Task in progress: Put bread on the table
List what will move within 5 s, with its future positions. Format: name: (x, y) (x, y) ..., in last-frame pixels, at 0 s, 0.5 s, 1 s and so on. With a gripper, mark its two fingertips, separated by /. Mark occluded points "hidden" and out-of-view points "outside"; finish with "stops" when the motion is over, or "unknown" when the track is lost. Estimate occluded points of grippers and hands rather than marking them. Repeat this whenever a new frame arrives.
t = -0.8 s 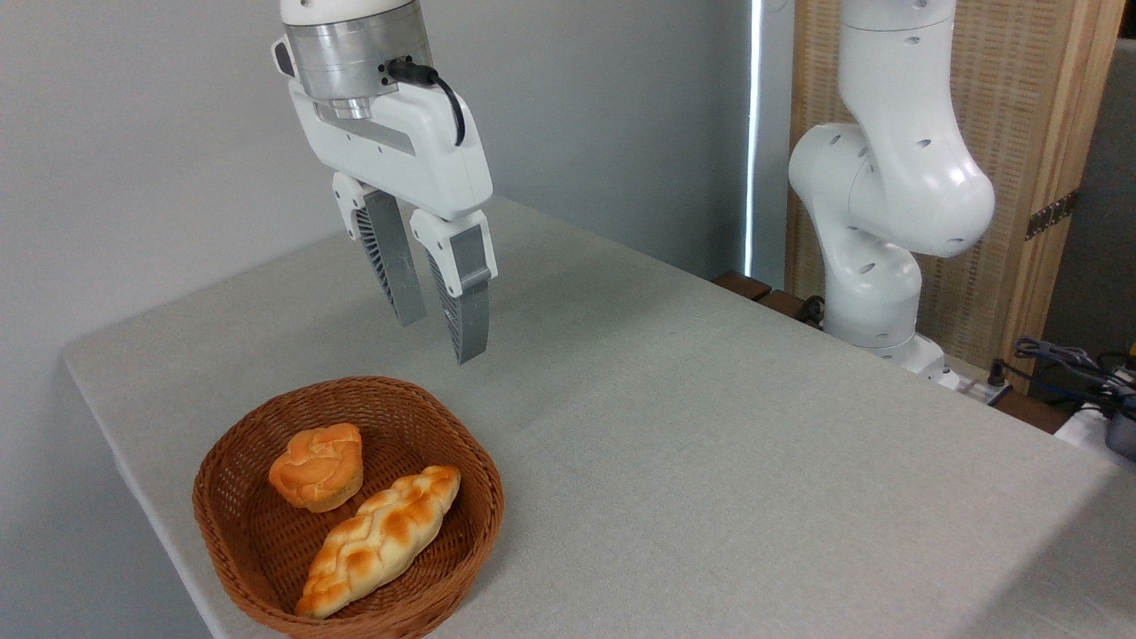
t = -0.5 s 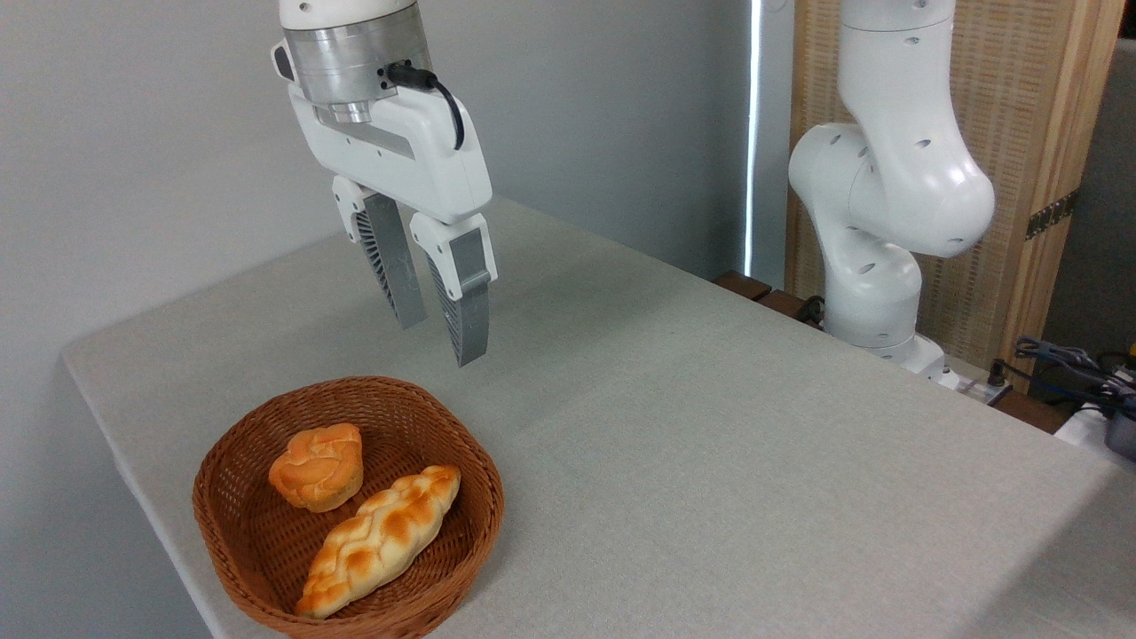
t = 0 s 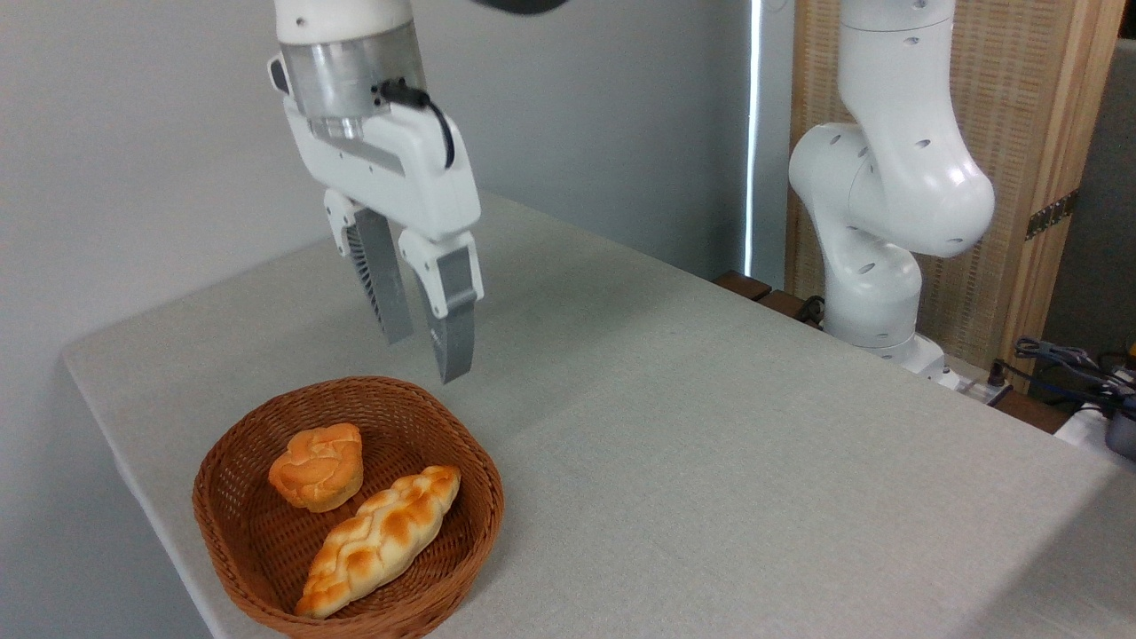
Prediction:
round golden bread roll: (318, 467) (318, 467) (318, 467) (318, 467) (316, 467) (307, 417) (381, 403) (455, 388) (502, 385) stops
robot gripper: (399, 339)/(454, 378) (330, 387)/(379, 437) (304, 419)/(347, 466) (298, 446)/(334, 483) (304, 451)/(327, 476) (295, 394)/(321, 419) (372, 382)/(390, 406) (449, 371)/(459, 393) (495, 366)/(502, 394) (486, 335)/(499, 376) (424, 273)/(467, 323)

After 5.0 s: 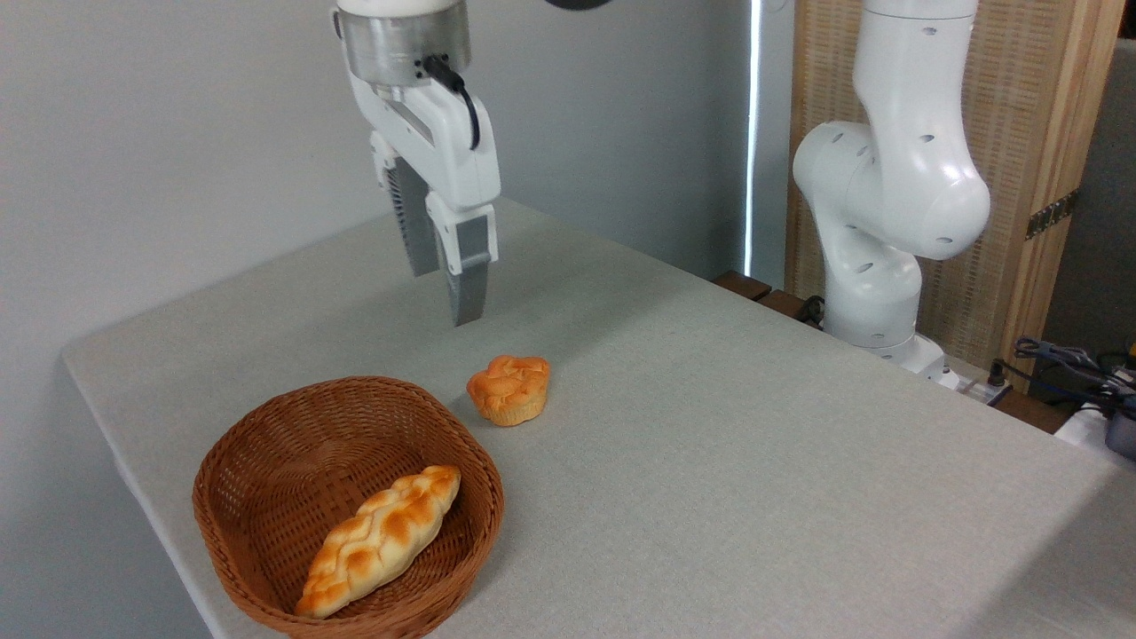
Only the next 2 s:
robot gripper: (424, 273)/(467, 323) (408, 286)/(457, 334) (392, 298)/(448, 345) stops

